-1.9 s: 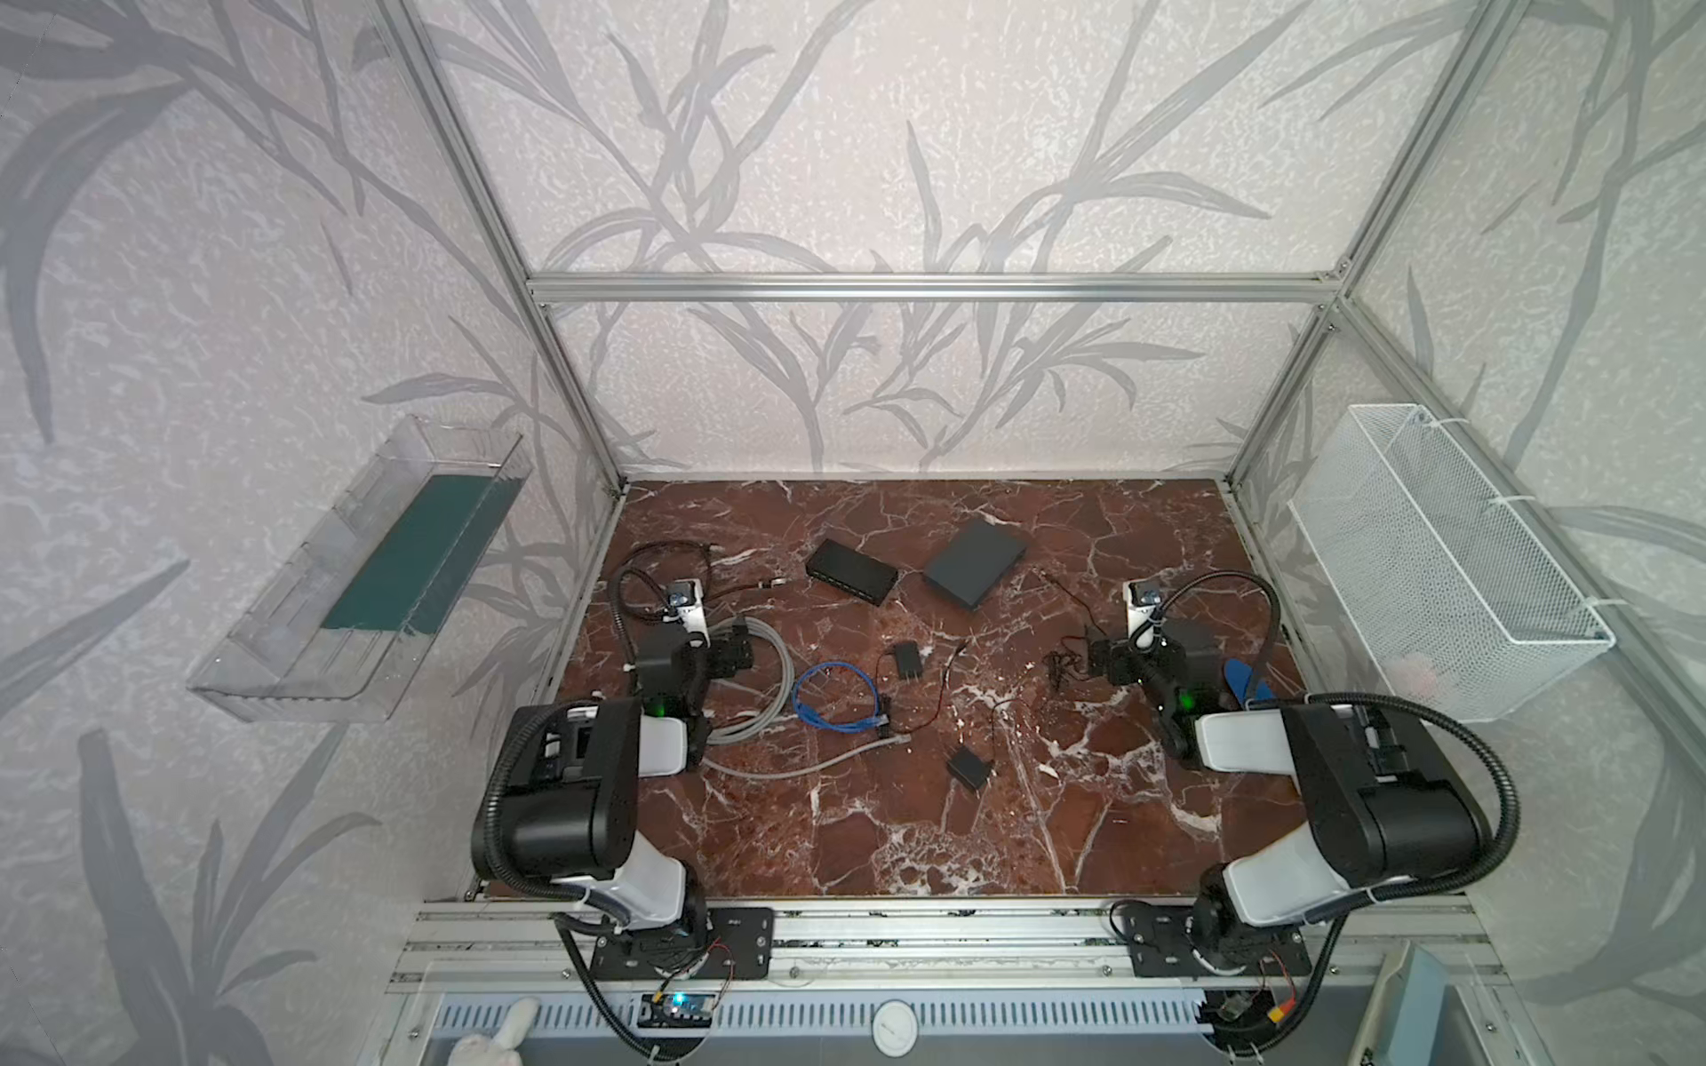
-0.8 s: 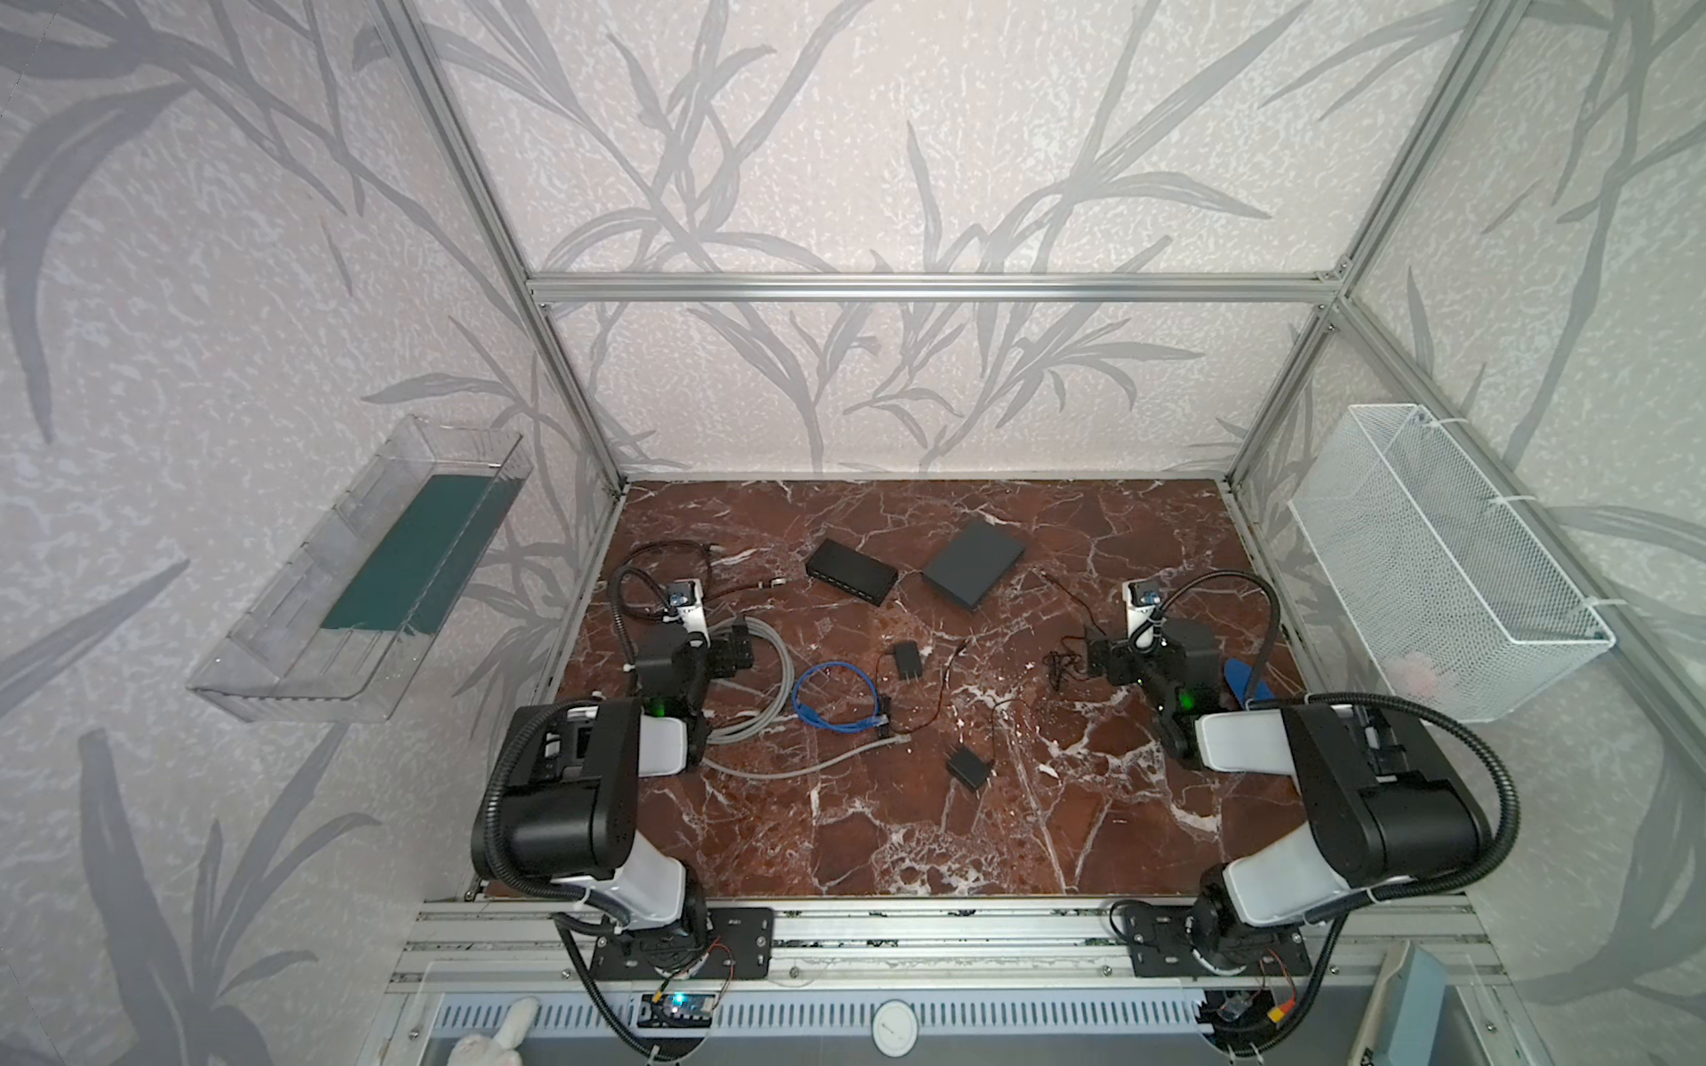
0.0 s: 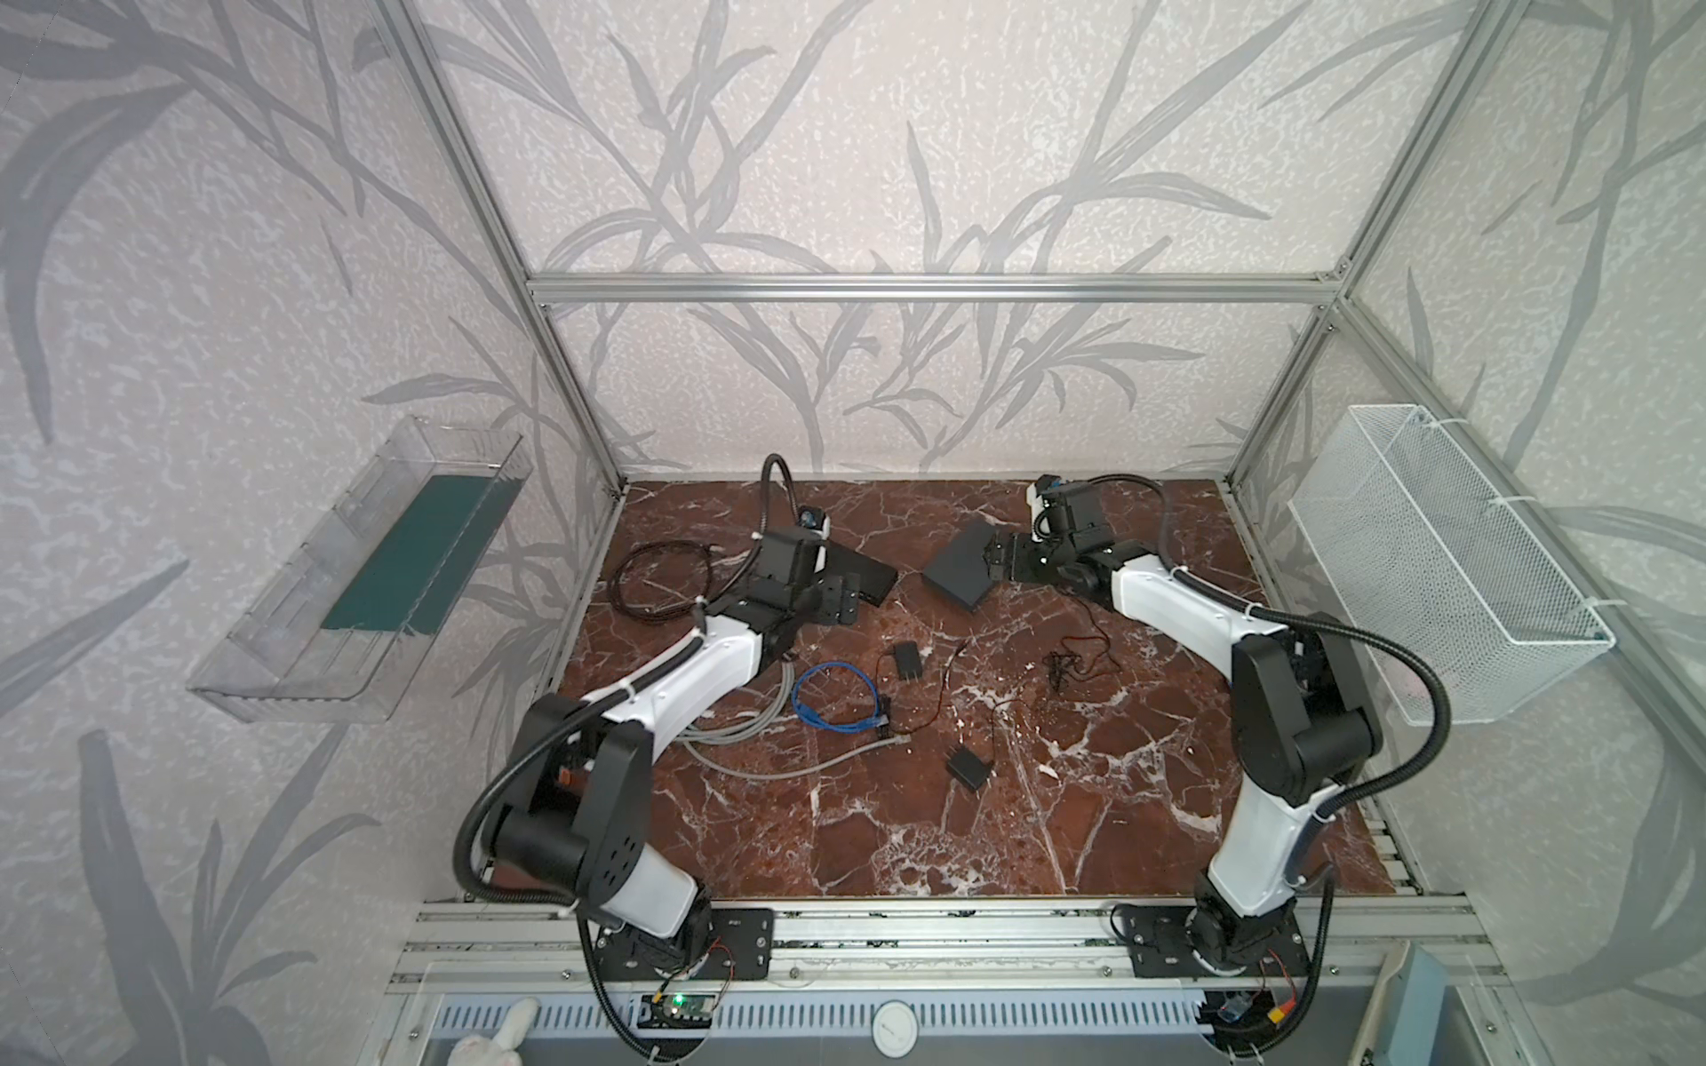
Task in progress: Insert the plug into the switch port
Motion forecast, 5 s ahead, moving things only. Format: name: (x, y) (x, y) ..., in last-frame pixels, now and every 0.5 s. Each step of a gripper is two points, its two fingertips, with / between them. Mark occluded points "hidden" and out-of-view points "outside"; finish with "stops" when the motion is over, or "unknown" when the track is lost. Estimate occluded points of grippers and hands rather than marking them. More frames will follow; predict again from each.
dark grey network switch: (973, 560) (973, 560) (982, 566) (992, 573) (990, 579) (992, 617) (997, 648) stops
robot's left gripper: (794, 576)/(852, 585) (903, 544)/(952, 553) (949, 566)/(990, 575) (950, 591)/(986, 600) (963, 573)/(991, 577) (960, 618)/(981, 620) (949, 644)/(978, 651) (933, 606)/(965, 615) stops
robot's right gripper: (985, 546)/(1038, 551) (999, 582)/(1048, 594) (1029, 581)/(1072, 595) (1010, 581)/(1042, 593) (1004, 578)/(1016, 584) (1003, 618)/(1012, 621) (1033, 604)/(1055, 607) (1066, 561)/(1085, 558) (1044, 579)/(1059, 572) stops

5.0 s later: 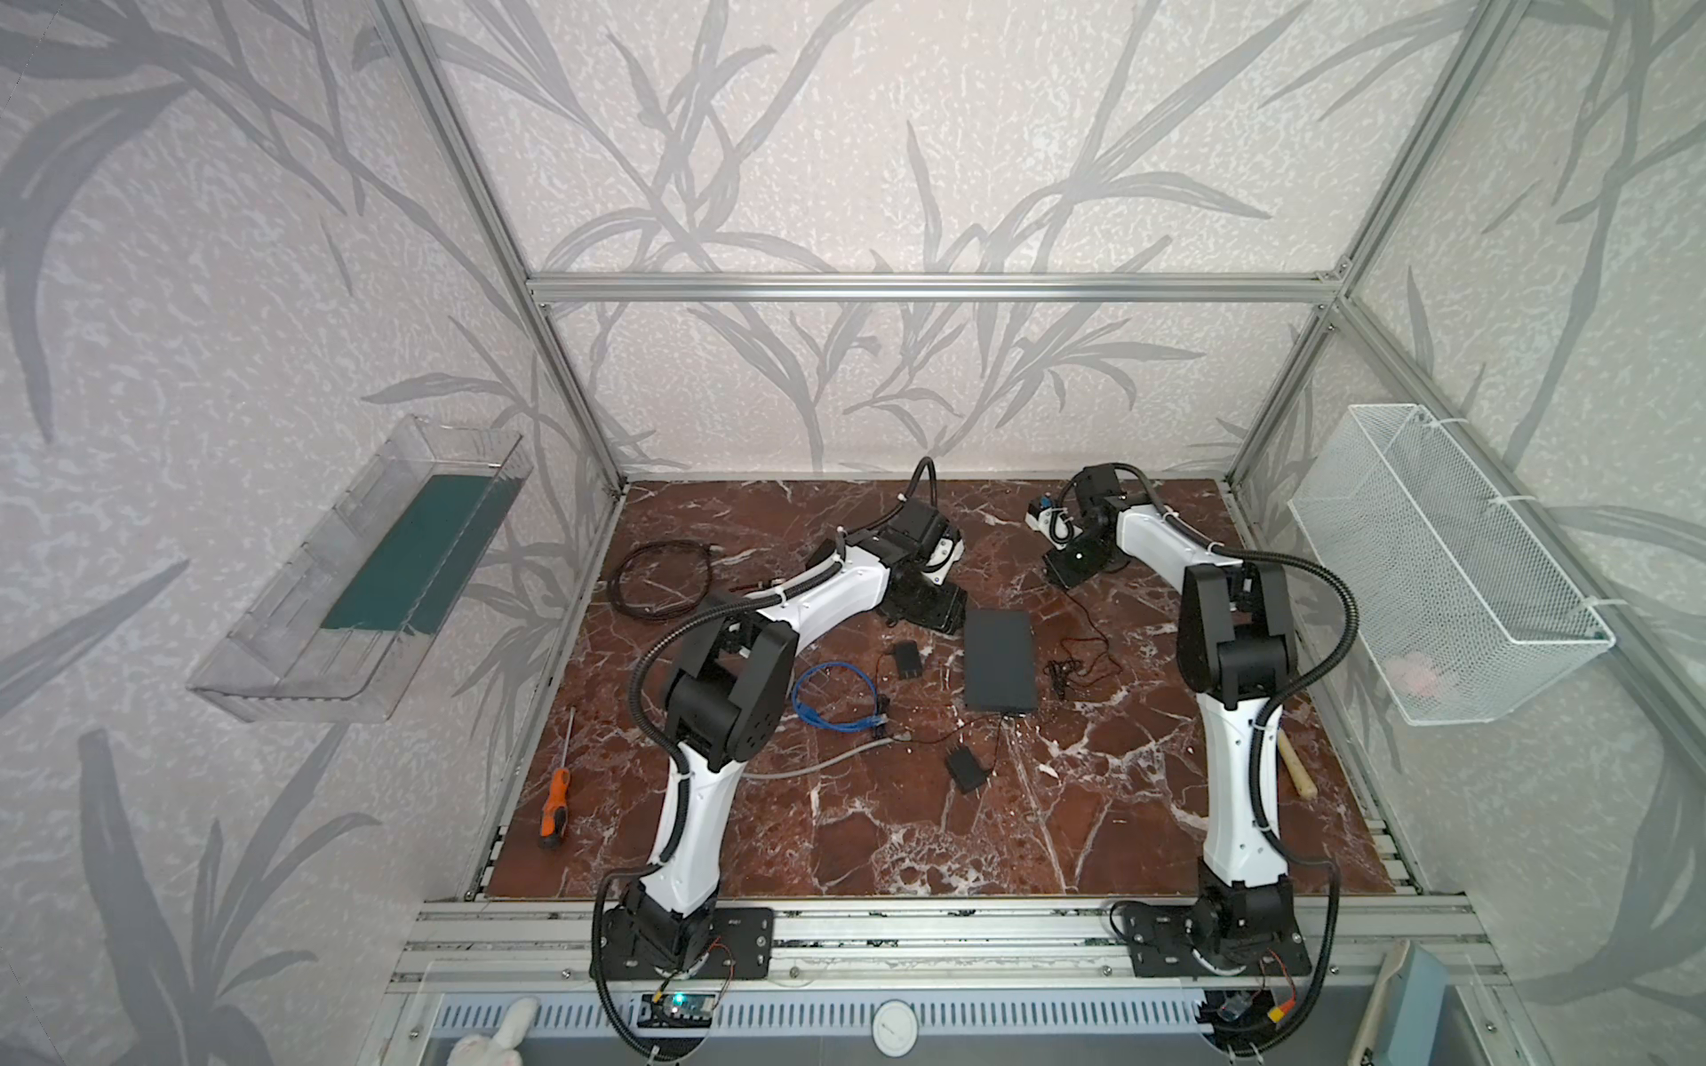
robot's left gripper: (933, 613)/(965, 623) (945, 612)/(976, 619) (952, 628)/(982, 633) (962, 628)/(990, 631) (965, 620)/(993, 621) stops
robot's right gripper: (1045, 575)/(1048, 573) (1058, 616)/(1059, 614) (1041, 625)/(1042, 623) (1046, 632)/(1047, 630) (1028, 638)/(1029, 636) (1027, 644)/(1027, 643) (1021, 635)/(1022, 633) (1022, 629)/(1022, 627) (1018, 619)/(1018, 619) (1021, 611)/(1027, 596) (1037, 624)/(1043, 603)

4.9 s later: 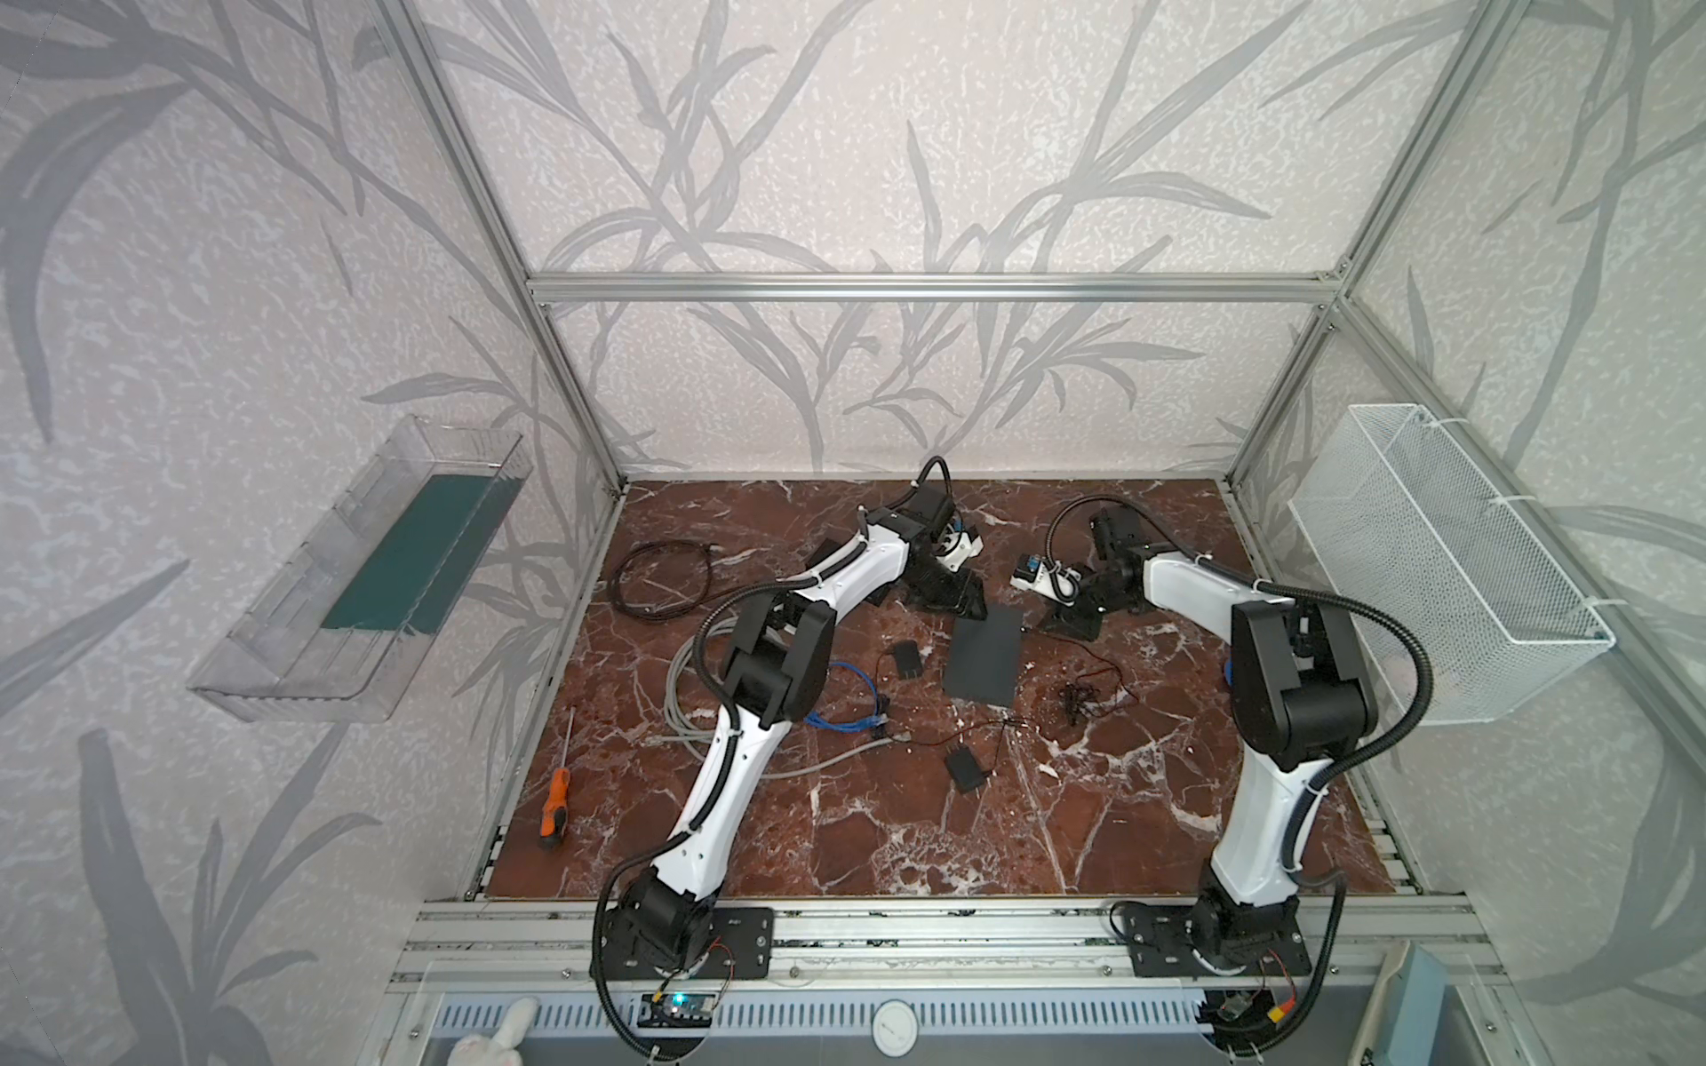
robot's left gripper: (960, 615)/(987, 618) (960, 614)/(987, 617) (961, 615)/(988, 617) (965, 613)/(990, 617) (966, 614)/(991, 619) (967, 614)/(992, 618) (960, 607)/(987, 610) (937, 608)/(967, 609) (892, 590)/(926, 588) (875, 629)/(909, 626) (873, 628)/(908, 624)
robot's right gripper: (1037, 623)/(1043, 602) (1036, 637)/(1041, 616) (1030, 637)/(1031, 624) (1027, 633)/(1028, 630) (1027, 629)/(1027, 627) (1027, 623)/(1027, 621) (1021, 616)/(1024, 600) (1024, 599)/(1041, 583) (980, 697)/(1015, 678) (942, 757)/(980, 736) (955, 777)/(973, 765)

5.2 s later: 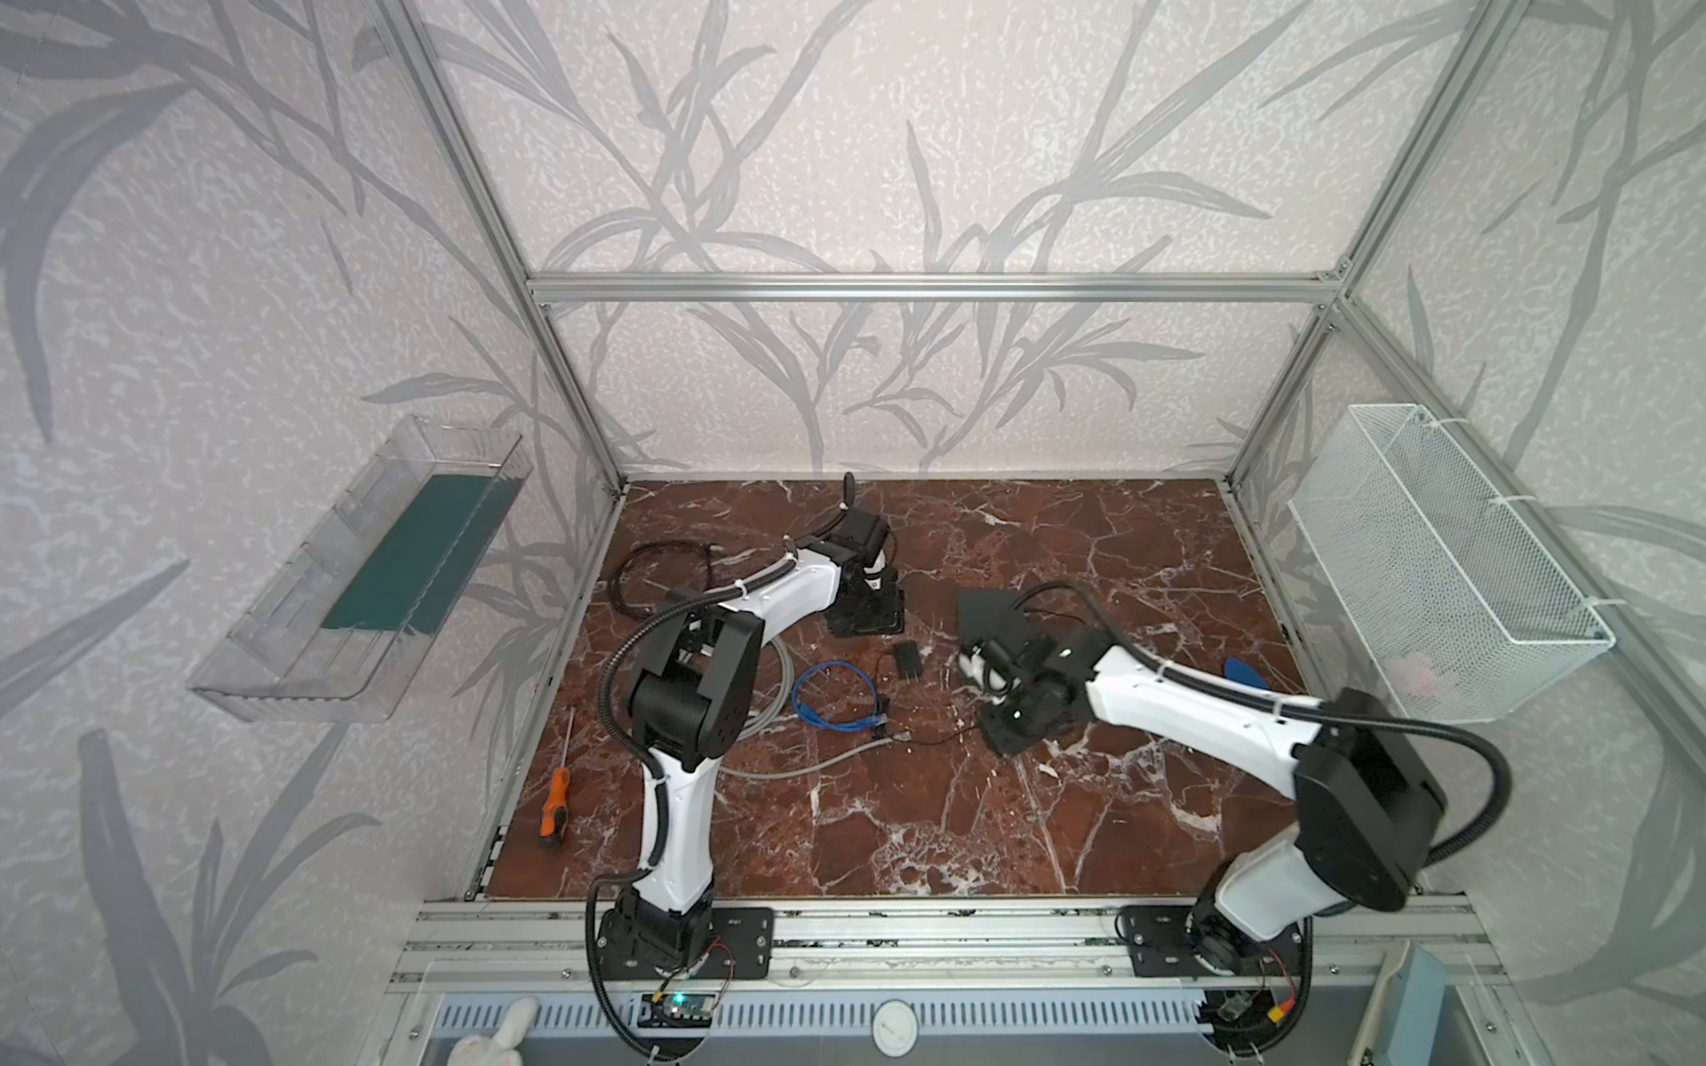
blue ethernet cable: (840, 698) (840, 698) (840, 698) (840, 698) (840, 698) (840, 698) (834, 690) (818, 640) (824, 634) stops
black power adapter with cord: (1002, 733) (1106, 592) stops
robot's left gripper: (870, 631)/(905, 627) (878, 621)/(912, 618) (846, 611)/(883, 613) (824, 656)/(854, 672) (837, 704)/(856, 733) (839, 714)/(853, 739) (850, 702)/(852, 705) (834, 640)/(836, 640) (837, 629)/(838, 630) stops
robot's right gripper: (983, 739)/(1002, 728) (1096, 595)/(1117, 596) (1077, 588)/(1110, 592) (1052, 575)/(1091, 572) (1040, 590)/(1078, 588) (1038, 585)/(1075, 582) (1009, 599)/(1042, 592) (905, 647)/(934, 635) (881, 666)/(906, 651) (940, 715)/(959, 702) (885, 648)/(918, 628)

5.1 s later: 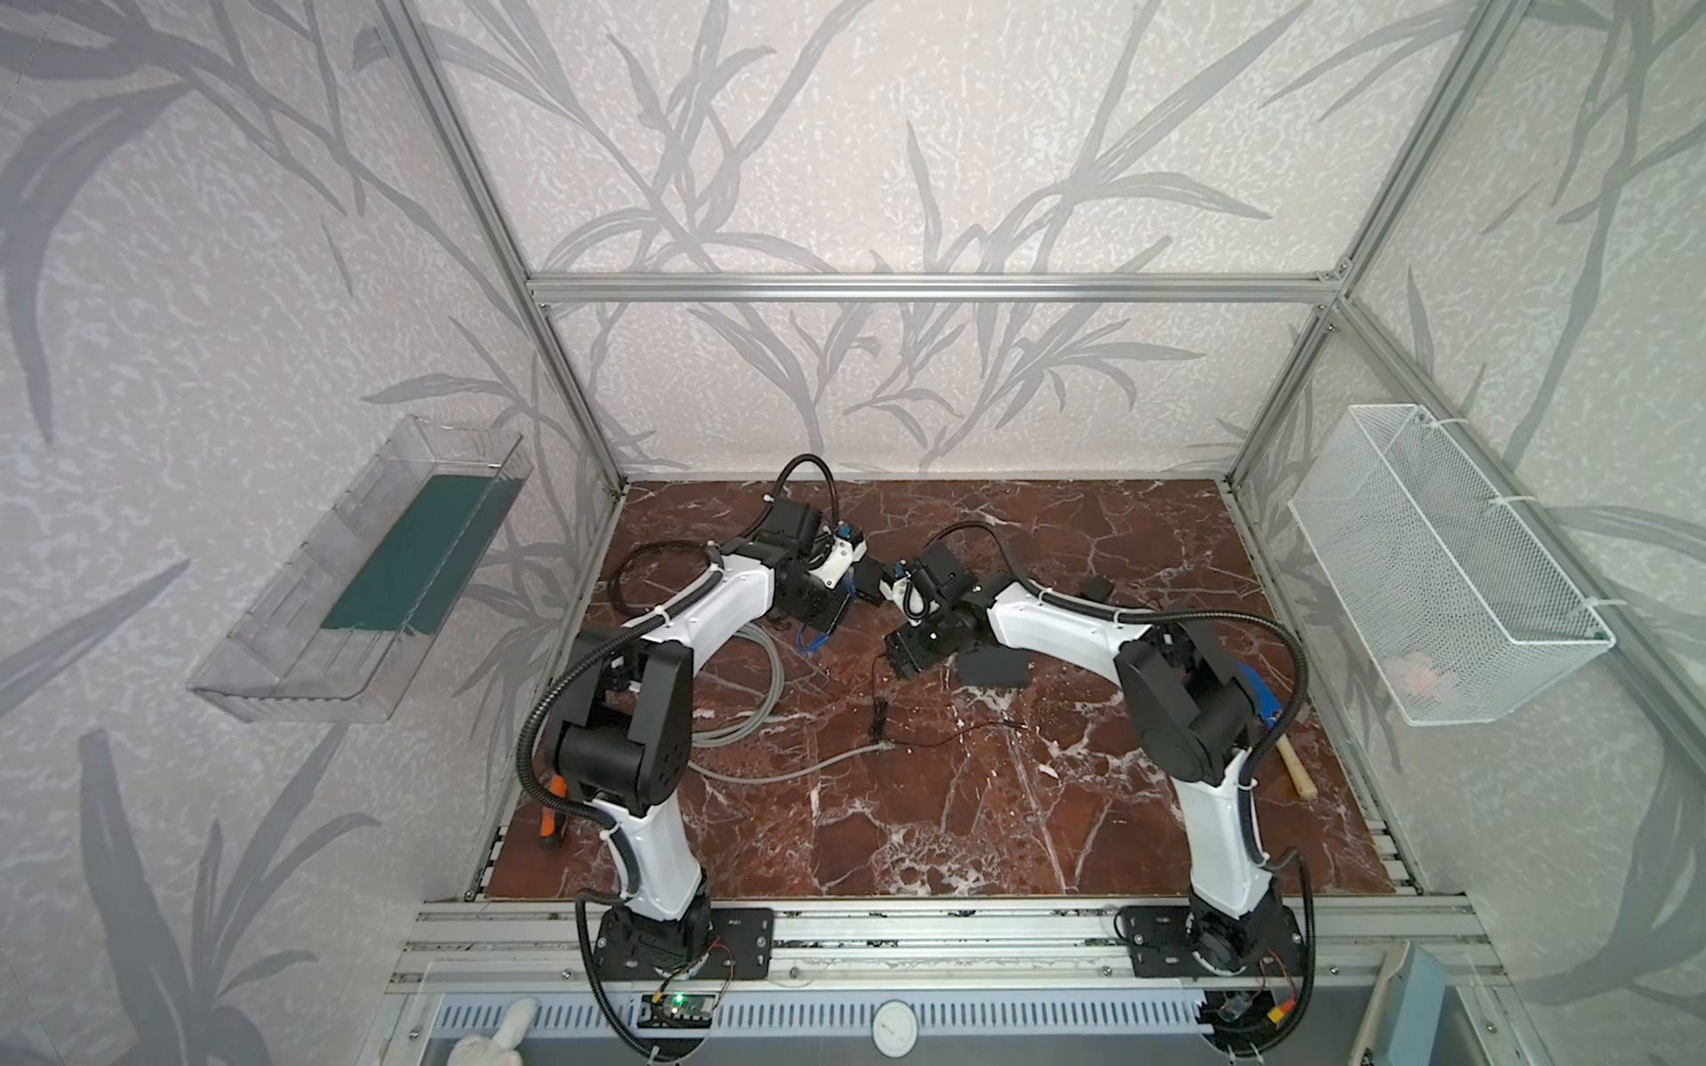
blue ethernet cable: (829, 621) (830, 618) (843, 618) (879, 634) (877, 632) (882, 629) (907, 641) (919, 650) stops
black power adapter with cord: (901, 656) (917, 665) (978, 714) (1033, 726) (1084, 697) (1117, 698) stops
robot's left gripper: (844, 613)/(846, 614) (844, 605)/(846, 606) (863, 613)/(866, 615) (894, 631)/(896, 633) (893, 631)/(896, 633) (897, 630)/(899, 632) (922, 640)/(924, 643) (931, 655)/(934, 658) (931, 657)/(934, 660) (927, 649)/(935, 657) (944, 629)/(961, 641)
robot's right gripper: (884, 657)/(917, 637) (891, 665)/(907, 655) (959, 722)/(975, 710) (1024, 729)/(1044, 721) (1075, 702)/(1097, 702) (1102, 697)/(1143, 707) (1041, 645)/(1074, 648) (947, 615)/(966, 621) (937, 611)/(946, 616) (945, 616)/(949, 619) (960, 612)/(962, 615)

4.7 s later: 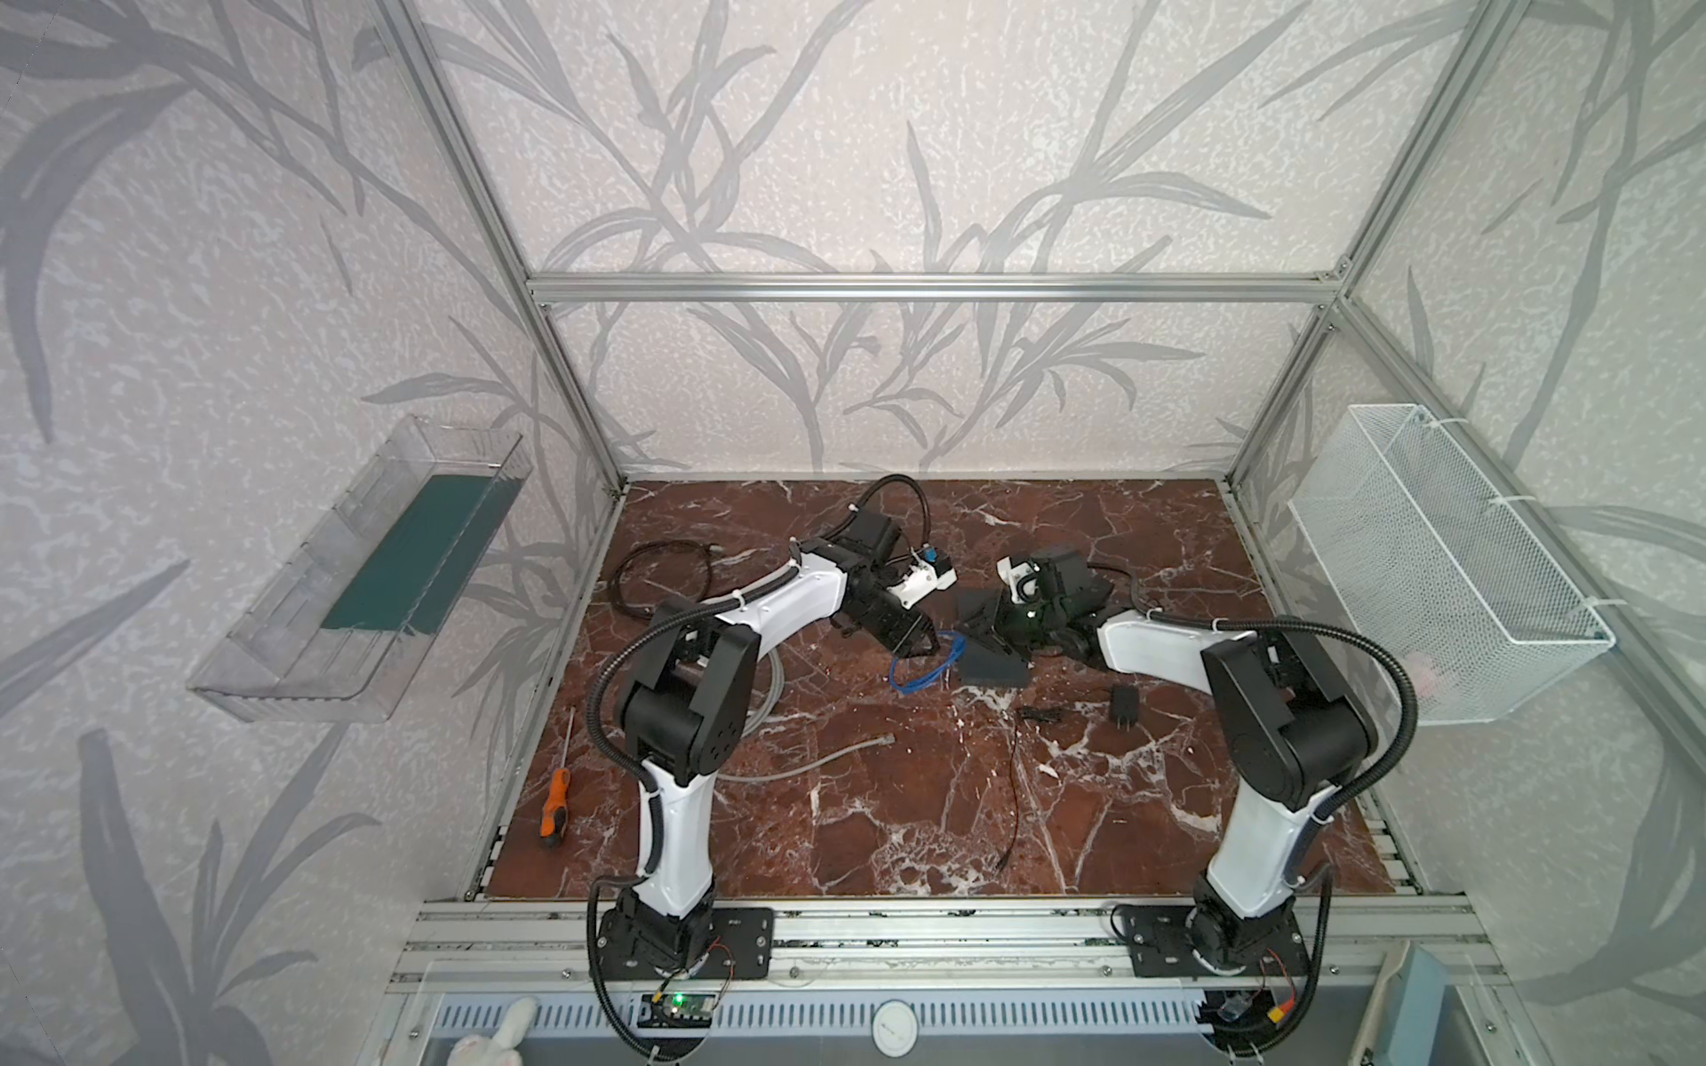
robot's left gripper: (926, 639)/(939, 651) (955, 627)/(972, 640) (957, 616)/(969, 623) (955, 613)/(973, 621) (953, 605)/(965, 608) (955, 609)/(966, 612) (955, 615)/(966, 619) (961, 627)/(972, 630) (955, 622)/(966, 625) (955, 627)/(959, 628) (934, 656)/(938, 659)
robot's right gripper: (954, 621)/(957, 624) (959, 608)/(961, 611) (957, 604)/(959, 607) (959, 603)/(962, 606) (957, 607)/(960, 609) (959, 609)/(961, 612) (960, 608)/(963, 612) (954, 601)/(956, 604) (954, 603)/(956, 605) (955, 601)/(960, 608) (996, 609)/(1020, 622)

